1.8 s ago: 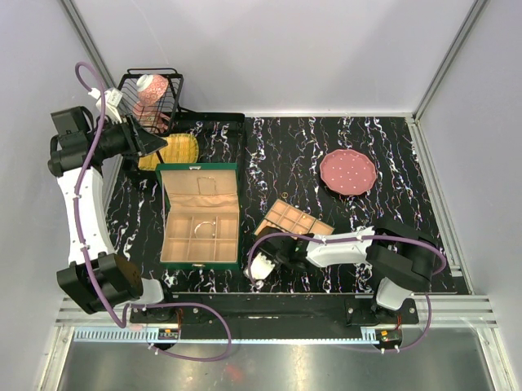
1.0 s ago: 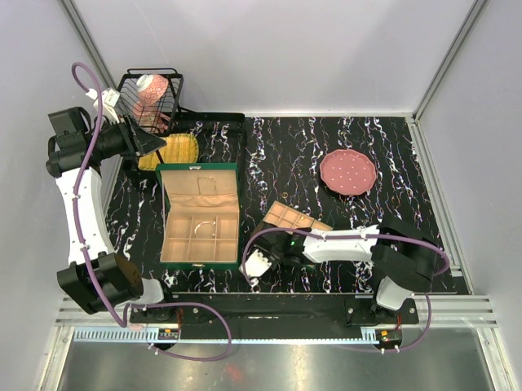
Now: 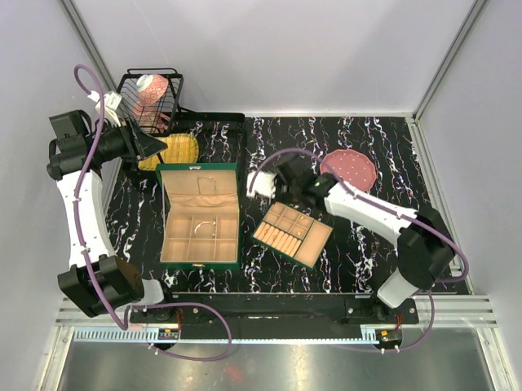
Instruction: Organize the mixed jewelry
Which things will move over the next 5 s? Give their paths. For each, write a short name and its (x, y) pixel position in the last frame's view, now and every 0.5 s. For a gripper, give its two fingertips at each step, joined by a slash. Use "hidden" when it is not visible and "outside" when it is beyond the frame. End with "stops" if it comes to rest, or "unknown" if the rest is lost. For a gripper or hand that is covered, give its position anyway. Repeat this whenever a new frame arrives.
small gold ring: hidden (285, 195) (285, 195) (285, 195) (285, 195) (285, 195) (285, 195) (287, 182) (282, 150) (277, 136) (276, 132)
robot's left gripper: (160, 144)/(166, 144) (155, 144)/(164, 146) (150, 145)/(161, 147) (151, 146)/(161, 148) (152, 148)/(162, 150) (152, 149)/(162, 151) (152, 150)/(162, 152) (153, 148)/(163, 151) (207, 144)/(214, 148) (247, 139)/(254, 139) (265, 134)/(272, 133)
robot's right gripper: (283, 193)/(283, 189) (285, 188)/(287, 186) (286, 187)/(288, 185) (287, 191)/(289, 189) (286, 195)/(288, 193) (286, 193)/(286, 193) (287, 193)/(287, 193) (289, 176)/(289, 176) (284, 147)/(284, 147) (277, 131)/(277, 131) (276, 129)/(276, 129)

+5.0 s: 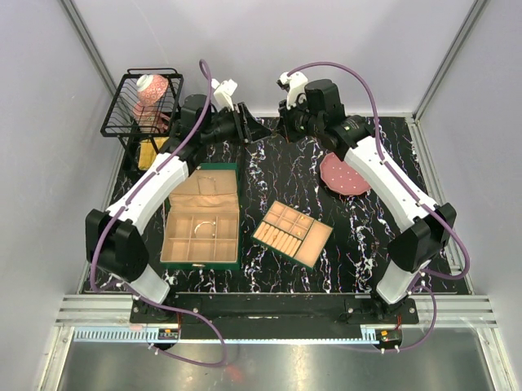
small gold ring: (276, 132) (276, 132) (276, 132) (273, 138) (269, 145) (267, 150) (265, 153) (264, 154) (264, 154) (266, 153) (286, 142)
robot's left gripper: (266, 133)/(272, 132) (270, 133)/(274, 132) (273, 133)/(273, 133) (273, 134)/(273, 134) (269, 140)/(269, 140) (264, 150)/(264, 150) (264, 154)/(264, 154) (264, 154)/(264, 154) (264, 153)/(264, 153) (256, 147)/(256, 151) (221, 137)/(224, 141)
robot's right gripper: (276, 130)/(276, 130) (276, 130)/(276, 130) (276, 130)/(276, 130) (278, 130)/(282, 128) (278, 137)/(283, 131) (271, 152)/(275, 145) (266, 156)/(269, 150) (265, 154)/(266, 151) (265, 153)/(265, 153) (268, 151)/(268, 151) (291, 140)/(291, 140)

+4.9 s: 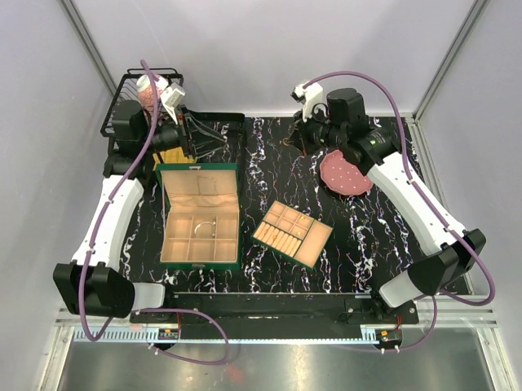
robot's left gripper: (223, 136)/(226, 141) (211, 140)/(216, 144) (207, 144)/(213, 148) (207, 145)/(212, 149) (207, 147)/(212, 151) (202, 153)/(207, 157) (193, 154)/(198, 157) (193, 155)/(198, 158) (192, 155)/(196, 158) stops
robot's right gripper: (288, 140)/(288, 140) (306, 140)/(306, 140) (304, 144)/(304, 144) (303, 144)/(303, 144) (303, 147)/(303, 147) (295, 179)/(295, 179) (281, 215)/(281, 215) (285, 235)/(285, 235) (282, 235)/(282, 235) (284, 238)/(284, 238) (285, 240)/(285, 240)

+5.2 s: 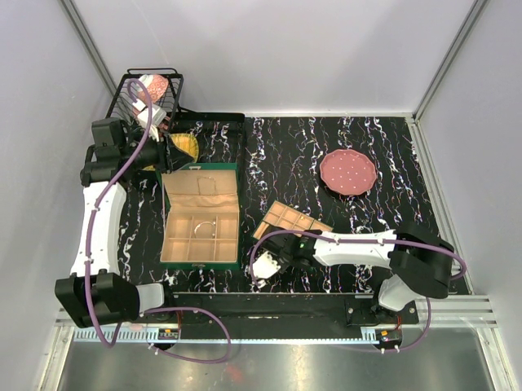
robot's left gripper: (189, 155)/(193, 157) (187, 155)/(191, 157) (184, 155)/(188, 157) (183, 155)/(187, 157) (182, 154)/(186, 156) (178, 154)/(184, 157) (170, 155)/(181, 162) (168, 158)/(182, 167) stops
robot's right gripper: (285, 241)/(285, 241) (284, 242)/(284, 242) (283, 243)/(283, 243) (280, 240)/(277, 236) (282, 230)/(279, 225) (303, 203)/(305, 197) (319, 208)/(322, 203) (320, 227)/(324, 222) (325, 237)/(330, 232) (326, 238)/(330, 233) (323, 241)/(331, 233)

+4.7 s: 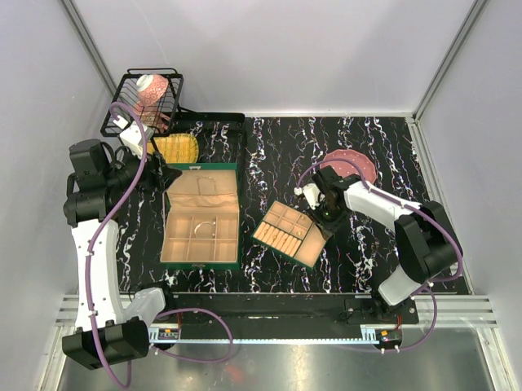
small gold ring: (277, 239) (277, 239) (277, 239) (278, 239) (282, 237) (286, 233) (287, 231) (287, 231) (287, 231) (294, 242) (296, 240)
tan jewelry tray with compartments: (293, 234) (293, 234) (293, 234) (293, 233) (295, 230) (297, 224) (299, 221) (299, 221) (299, 221) (301, 229) (303, 225)
robot's left gripper: (166, 161)/(181, 170) (164, 162)/(179, 170) (165, 161)/(180, 169) (165, 161)/(180, 168) (165, 164)/(180, 171) (165, 164)/(180, 171) (165, 164)/(180, 171) (163, 168)/(178, 175) (148, 186)/(165, 193) (133, 205)/(151, 210) (118, 217)/(135, 219)
robot's right gripper: (326, 238)/(330, 233) (323, 241)/(331, 233) (331, 235)/(339, 227) (326, 229)/(333, 221) (327, 215)/(334, 206) (321, 205)/(329, 197) (324, 201)/(334, 192) (327, 218)/(337, 211) (327, 220)/(333, 218) (330, 218)/(330, 218) (331, 212)/(331, 212)

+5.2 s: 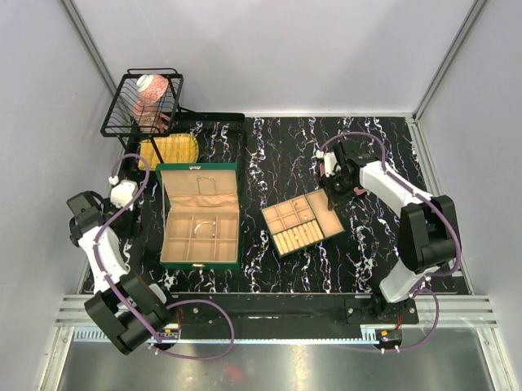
small gold ring: (296, 237) (294, 227) (294, 224) (290, 223) (270, 227) (250, 233) (239, 241) (233, 242) (226, 239) (221, 236) (221, 237)
tan jewelry tray with compartments: (303, 222) (300, 212) (299, 208) (295, 208) (272, 210) (252, 217) (242, 226) (237, 226) (233, 224) (229, 220) (228, 221)
green jewelry box: (200, 216) (201, 216) (212, 213) (224, 209) stops
robot's left gripper: (125, 225)/(141, 228) (149, 243)/(161, 251) (169, 243)/(177, 254) (187, 235)/(195, 246) (185, 212)/(194, 223) (167, 198)/(180, 209) (156, 194)/(171, 203) (153, 193)/(168, 202) (151, 191)/(167, 200) stops
robot's right gripper: (331, 208)/(331, 208) (328, 198)/(328, 198) (328, 194)/(328, 194) (327, 191)/(327, 191) (300, 188)/(300, 188) (278, 195)/(278, 195) (271, 203)/(271, 203) (269, 208)/(269, 208) (264, 206)/(264, 206) (260, 202)/(260, 202) (260, 205)/(260, 205)

